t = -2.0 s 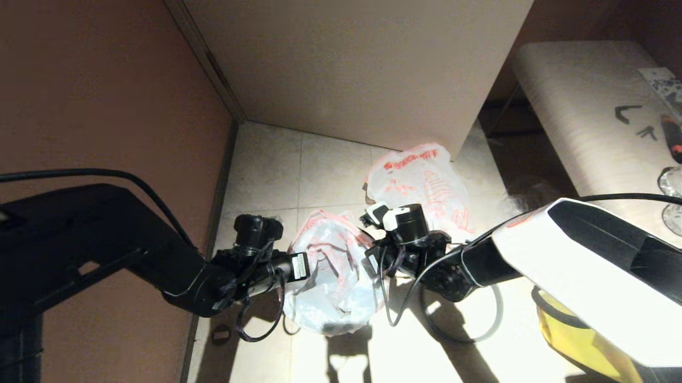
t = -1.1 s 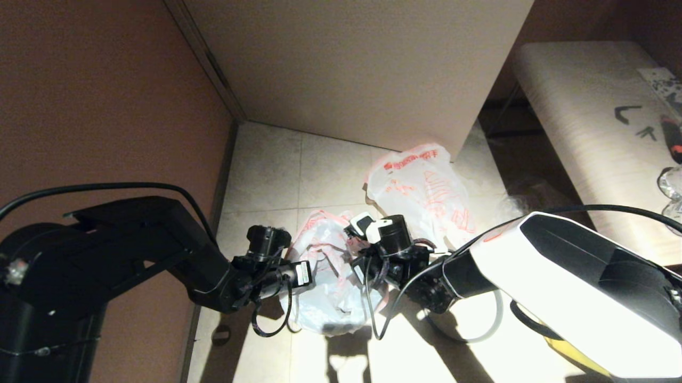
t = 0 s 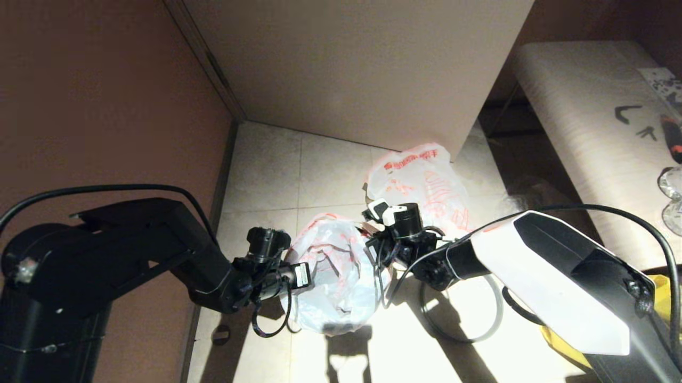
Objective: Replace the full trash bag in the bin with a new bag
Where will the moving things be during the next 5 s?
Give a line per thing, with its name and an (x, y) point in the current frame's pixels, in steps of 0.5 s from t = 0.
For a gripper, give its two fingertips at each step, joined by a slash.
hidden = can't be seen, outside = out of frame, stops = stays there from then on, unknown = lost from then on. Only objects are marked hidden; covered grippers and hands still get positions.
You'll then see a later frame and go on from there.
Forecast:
robot's left gripper: (302, 276)/(303, 276) (301, 277)/(302, 277) (302, 276)/(302, 276) (315, 275)/(315, 274) (336, 278)/(337, 278) (340, 281)/(340, 282) (338, 283)/(339, 283) (338, 280)/(339, 280) (315, 267)/(316, 267) (284, 262)/(285, 262) (277, 247)/(278, 247)
robot's right gripper: (377, 232)/(377, 231) (380, 233)/(380, 233) (378, 230)/(379, 230) (390, 227)/(391, 227) (452, 218)/(453, 217) (471, 213)/(472, 213) (484, 229)/(485, 229) (495, 256)/(496, 256) (500, 282)/(501, 282) (494, 268)/(495, 267) (492, 276)/(493, 275)

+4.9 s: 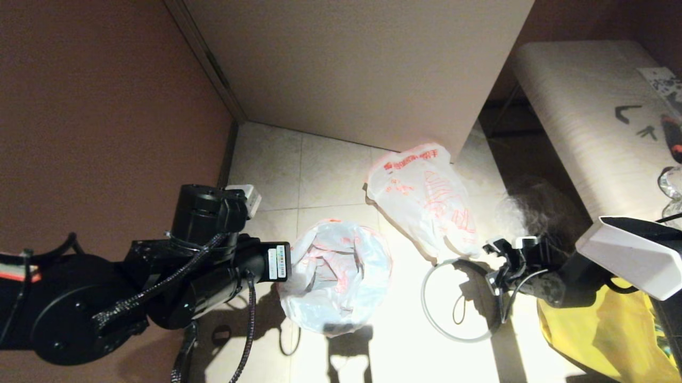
gray bin rim ring: (461, 301) (461, 301) (461, 301) (461, 301) (462, 309) (463, 317) (468, 318) (478, 303) (465, 274) (421, 260) (368, 266)
robot's left gripper: (278, 249)/(279, 249) (278, 245)/(279, 245) (276, 240)/(276, 240) (271, 236)/(271, 235) (269, 235)/(270, 235) (270, 230)/(271, 229) (275, 232)/(276, 232) (274, 236)/(275, 236) (269, 236)/(270, 236) (261, 227)/(262, 227) (253, 219)/(254, 219)
robot's right gripper: (492, 272)/(492, 272) (498, 287)/(502, 285) (488, 290)/(507, 283) (490, 295)/(508, 289) (498, 294)/(499, 294) (503, 303)/(505, 303) (512, 301)/(514, 301) (528, 286)/(529, 286) (527, 260)/(528, 260) (470, 224)/(472, 224) (408, 228)/(409, 228)

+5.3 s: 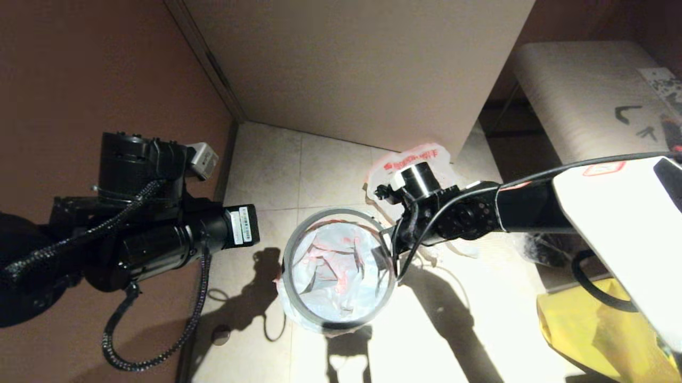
robot's left gripper: (252, 219)/(253, 219) (247, 216)/(248, 216) (245, 214)/(246, 214) (245, 214)/(246, 214) (245, 214)/(246, 214) (246, 215)/(247, 214) (245, 214)/(246, 214) (246, 214)/(247, 214) (246, 214)/(247, 214) (247, 215)/(248, 215) (253, 234)/(254, 234)
robot's right gripper: (391, 238)/(392, 237) (376, 249)/(377, 248) (375, 246)/(376, 245) (376, 240)/(377, 240) (377, 241)/(378, 240) (376, 240)/(377, 240) (376, 238)/(378, 237) (382, 240)/(383, 240) (381, 240)/(382, 240) (373, 245)/(387, 237) (363, 242)/(393, 229)

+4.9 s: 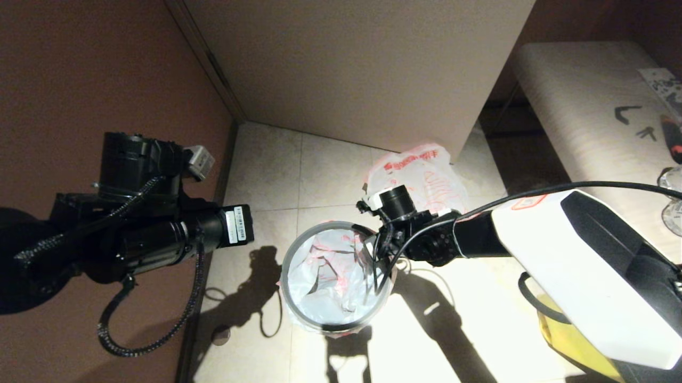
robot's left gripper: (248, 221)/(249, 221) (268, 263)/(269, 263) (291, 279)/(292, 279) (293, 294)/(294, 294) (294, 292)/(294, 291) (281, 253)/(282, 253) (254, 252)/(255, 252) (246, 245)/(247, 245) (243, 234)/(244, 234) (236, 231)/(237, 231) (237, 230)/(238, 230)
robot's right gripper: (366, 242)/(392, 229) (362, 248)/(382, 243) (377, 245)/(377, 245) (380, 247)/(380, 247) (380, 242)/(380, 242) (412, 224)/(413, 224) (476, 213)/(477, 213) (524, 193)/(525, 193) (573, 173)/(575, 173) (631, 149)/(632, 149) outside

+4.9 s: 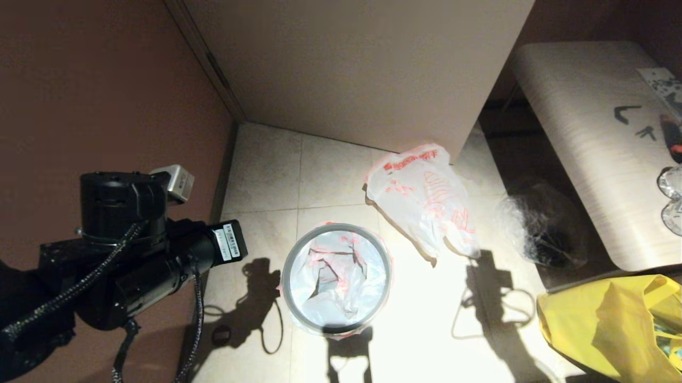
robot's left gripper: (236, 230)/(237, 230) (240, 225)/(241, 225) (255, 220)/(256, 219) (265, 229)/(266, 229) (259, 225)/(260, 225) (232, 221)/(233, 221) (195, 232)/(196, 231) (77, 244)/(78, 244) outside outside outside

